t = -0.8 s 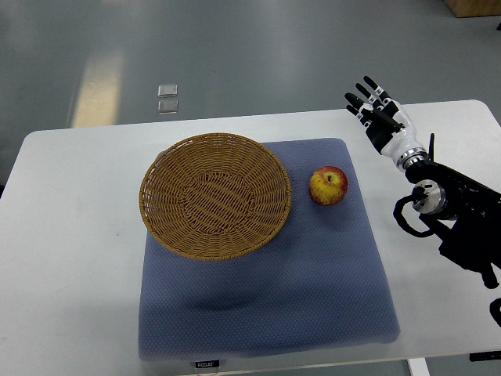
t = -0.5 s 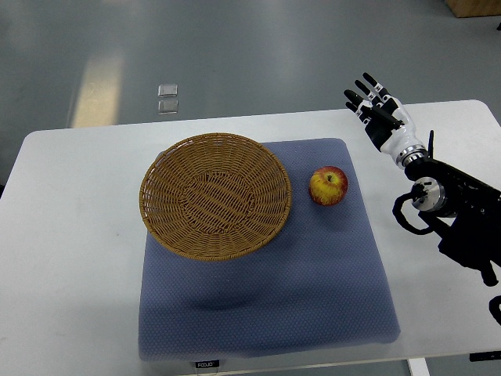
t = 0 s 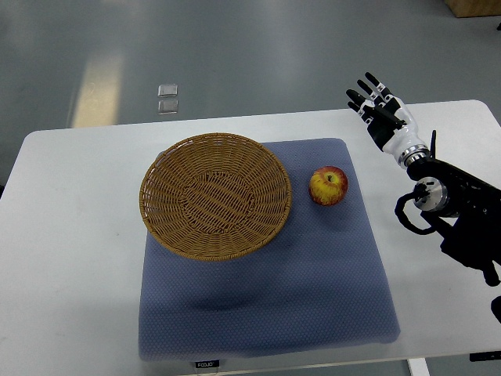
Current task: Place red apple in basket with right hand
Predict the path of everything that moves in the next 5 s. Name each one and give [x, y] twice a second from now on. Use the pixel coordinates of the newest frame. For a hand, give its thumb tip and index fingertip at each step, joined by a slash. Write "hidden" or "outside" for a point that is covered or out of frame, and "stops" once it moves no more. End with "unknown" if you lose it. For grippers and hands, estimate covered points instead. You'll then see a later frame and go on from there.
black and white robot hand: [348, 92]/[349, 103] [349, 90]/[351, 102] [353, 86]/[355, 98] [357, 82]/[359, 94] [353, 76]/[359, 64] [335, 155]/[320, 120] [337, 194]/[309, 147] [341, 201]/[309, 155] [338, 203]/[305, 158] [335, 204]/[301, 161] [335, 205]/[300, 166]

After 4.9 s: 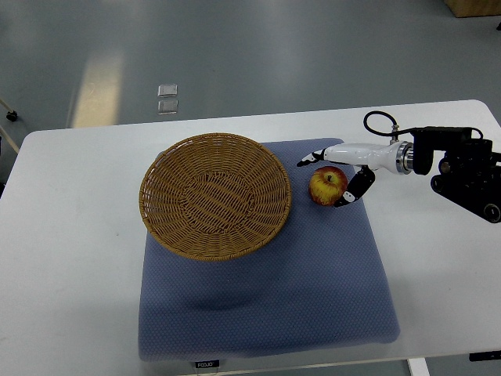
red and yellow apple: [328, 186] [328, 187] [326, 166] [296, 136] [248, 147] [227, 172] [216, 191] [218, 197] stops
black and white robot hand: [335, 205]/[298, 164] [337, 204]/[305, 173] [335, 183]/[305, 155] [305, 155]/[274, 125] [258, 166]/[225, 136] [237, 190]/[204, 160] [225, 208]/[191, 177] [228, 207]/[187, 168] [236, 186]/[196, 143] [269, 115]/[263, 82] [310, 86]/[320, 76]

